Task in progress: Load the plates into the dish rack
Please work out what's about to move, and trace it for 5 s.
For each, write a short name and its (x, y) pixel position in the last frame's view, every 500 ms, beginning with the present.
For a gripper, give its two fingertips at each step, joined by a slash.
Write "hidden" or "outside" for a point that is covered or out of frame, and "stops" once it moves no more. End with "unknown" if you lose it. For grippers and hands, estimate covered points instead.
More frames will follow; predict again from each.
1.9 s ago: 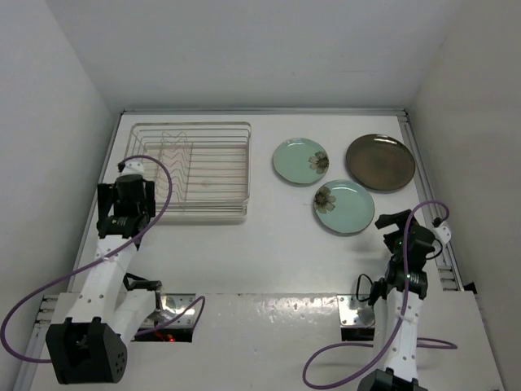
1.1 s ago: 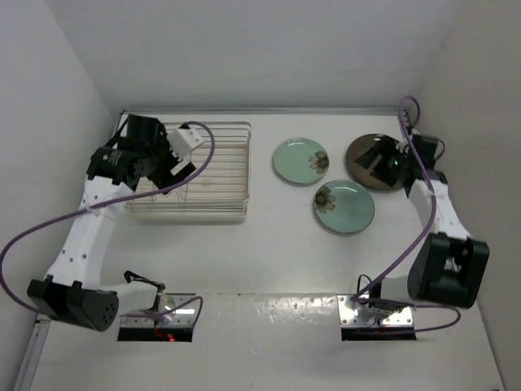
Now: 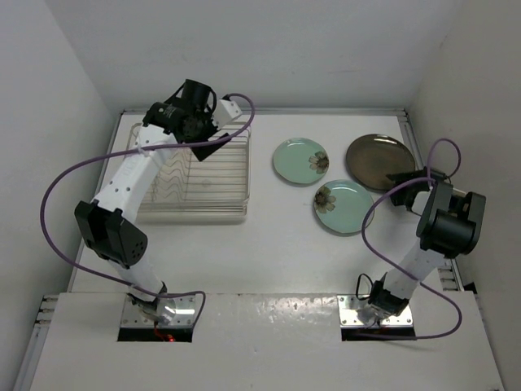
large brown plate: (380, 162) (378, 156) (374, 149) (359, 156) (321, 190) (300, 195) (288, 177) (277, 158) (191, 113) (165, 117) (166, 122)
robot's left gripper: (187, 126)/(205, 152) (186, 124)/(204, 150) (196, 124)/(212, 151) (248, 118)/(254, 152) (289, 122)/(285, 162) (312, 158)/(304, 193) (301, 184)/(301, 184) (279, 139)/(279, 139) (199, 90)/(199, 91) (159, 100)/(159, 100) (165, 108)/(165, 109)
robot's right gripper: (388, 177)/(389, 192) (389, 177)/(389, 178) (393, 157)/(393, 158) (393, 139)/(395, 139) (339, 159)/(340, 158) (315, 176)/(316, 175) (307, 181)/(308, 179) (311, 167)/(338, 140) (313, 161)/(342, 136) (310, 163)/(338, 138) (310, 163)/(338, 139)

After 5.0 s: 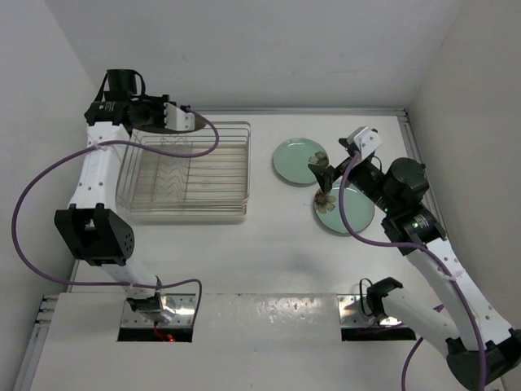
large brown plate: (166, 122) (161, 110) (165, 121) (164, 122) (162, 123) (162, 126) (164, 130) (166, 134) (167, 131) (168, 127) (168, 125)
robot's left gripper: (165, 108)/(165, 109) (158, 95)/(158, 95) (163, 107)/(163, 107) (162, 107)/(162, 108) (160, 111)/(160, 112) (160, 110)/(160, 110) (163, 117)/(163, 118) (167, 121)/(167, 121) (164, 94)/(166, 107) (149, 59)/(165, 88) (138, 80)/(165, 103)
robot's right gripper: (310, 163)/(338, 139) (308, 164)/(336, 140) (309, 164)/(336, 140) (308, 163)/(336, 140) (309, 164)/(337, 140) (309, 164)/(337, 140) (308, 164)/(335, 140) (307, 163)/(334, 140) (302, 162)/(328, 141) (304, 156)/(331, 142) (371, 194)/(387, 209)

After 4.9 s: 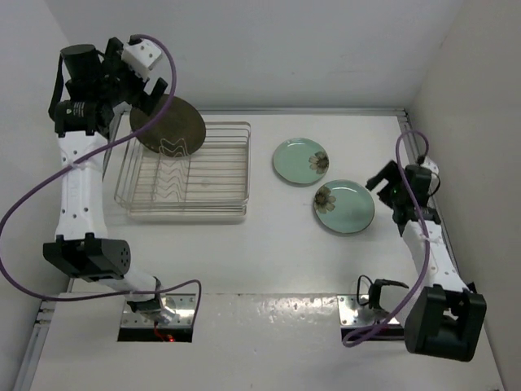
green flower plate: (344, 207) (342, 205) (345, 196) (310, 204) (291, 208) (290, 204) (297, 172) (196, 119) (167, 136) (167, 138) (167, 141)
robot's left gripper: (135, 67)/(163, 92) (145, 136)/(171, 149) (148, 140)/(174, 157) (236, 125)/(246, 155) (284, 159)/(277, 189) (290, 192)/(290, 193) (293, 159)/(293, 160) (192, 96)/(192, 97) (157, 122)/(157, 122) (164, 122)/(164, 123) (166, 126)/(166, 126)
robot's right gripper: (369, 180)/(390, 196) (364, 208)/(369, 216) (366, 204)/(367, 205) (329, 173)/(330, 173) (302, 186)/(303, 185) (301, 188)/(301, 187) (305, 183)/(331, 160) (314, 177)/(344, 154) (301, 174)/(326, 150) (303, 168)/(329, 146) (302, 168)/(328, 147)

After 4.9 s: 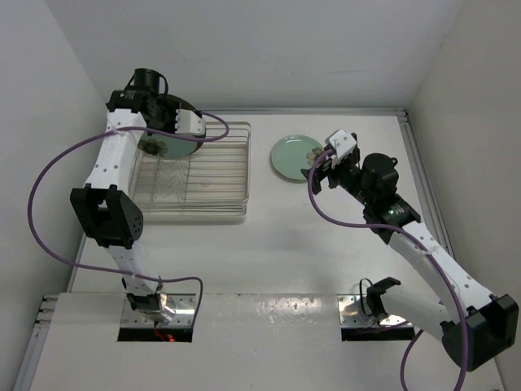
green flower plate: (298, 157) (298, 157) (298, 157) (298, 157) (298, 157) (297, 157) (292, 155) (296, 159) (295, 188) (295, 204) (270, 166)
robot's left gripper: (166, 126)/(166, 126) (167, 124)/(167, 126) (173, 127)/(172, 133) (170, 94)/(173, 121) (165, 82)/(182, 108) (168, 76)/(186, 101) (168, 72)/(187, 98) (213, 90)/(221, 121) (289, 133)/(284, 165) (298, 189)/(298, 190) (279, 153)/(279, 154)
robot's right gripper: (302, 168)/(328, 147) (306, 168)/(332, 150) (305, 167)/(331, 151) (321, 157)/(346, 159) (328, 153)/(337, 164) (318, 148)/(322, 157) (316, 162)/(317, 162) (320, 151)/(321, 151) (314, 170)/(315, 169) (311, 185)/(311, 185) (313, 181)/(341, 158)

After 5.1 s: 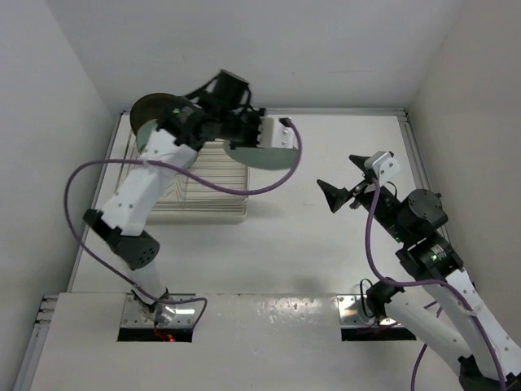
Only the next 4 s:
green flower plate: (262, 153) (174, 155) (166, 152) (165, 158) (165, 160) (166, 156) (166, 151) stops
robot's left gripper: (261, 135)/(261, 136) (168, 137)/(168, 138) (167, 131)/(167, 131) (165, 138)/(165, 139) (163, 142)/(163, 143) (169, 115)/(167, 137) (77, 90)/(110, 111) (81, 217)/(113, 214) (91, 215)/(122, 211)
robot's right gripper: (318, 179)/(347, 156) (307, 175)/(334, 153) (312, 175)/(341, 152) (313, 176)/(343, 153) (308, 176)/(337, 155) (308, 177)/(337, 156) (320, 174)/(351, 166) (333, 187)/(362, 193) (337, 192)/(367, 198)

